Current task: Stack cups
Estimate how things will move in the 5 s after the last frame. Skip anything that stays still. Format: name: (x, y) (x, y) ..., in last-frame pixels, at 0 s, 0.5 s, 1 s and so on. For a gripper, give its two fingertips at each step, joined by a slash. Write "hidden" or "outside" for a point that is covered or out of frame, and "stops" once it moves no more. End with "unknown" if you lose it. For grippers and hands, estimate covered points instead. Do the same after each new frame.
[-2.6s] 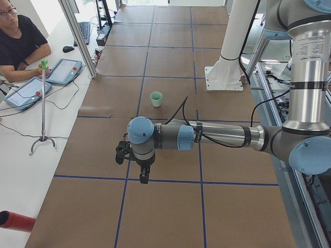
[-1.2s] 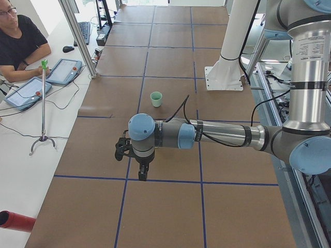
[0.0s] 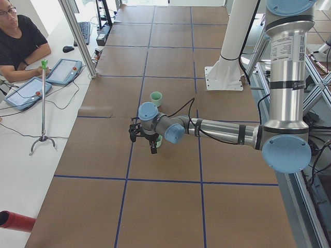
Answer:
light green cup: (156, 140) (156, 140) (156, 140) (155, 138) (155, 125) (156, 105) (156, 96) (155, 94) (155, 91) (155, 93) (156, 97)
robot gripper: (154, 153)/(154, 149) (155, 153)/(155, 148) (156, 153)/(156, 147) (156, 147)/(156, 141) (158, 132)/(157, 127) (162, 111)/(159, 107) (162, 101)/(159, 97) (161, 97)/(158, 93) (160, 92)/(158, 89) (160, 93)/(159, 89) (159, 96)/(161, 92)

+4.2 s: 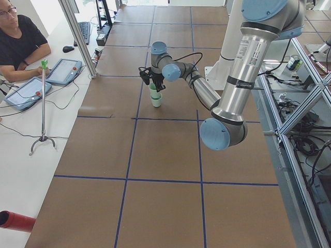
light green cup: (155, 90) (156, 95) stops
robot gripper: (160, 91)/(158, 88) (160, 93)/(160, 90) (154, 105)/(155, 102) (144, 132)/(145, 128) (147, 156)/(147, 151) (149, 180)/(149, 175) (148, 189)/(149, 184) stops

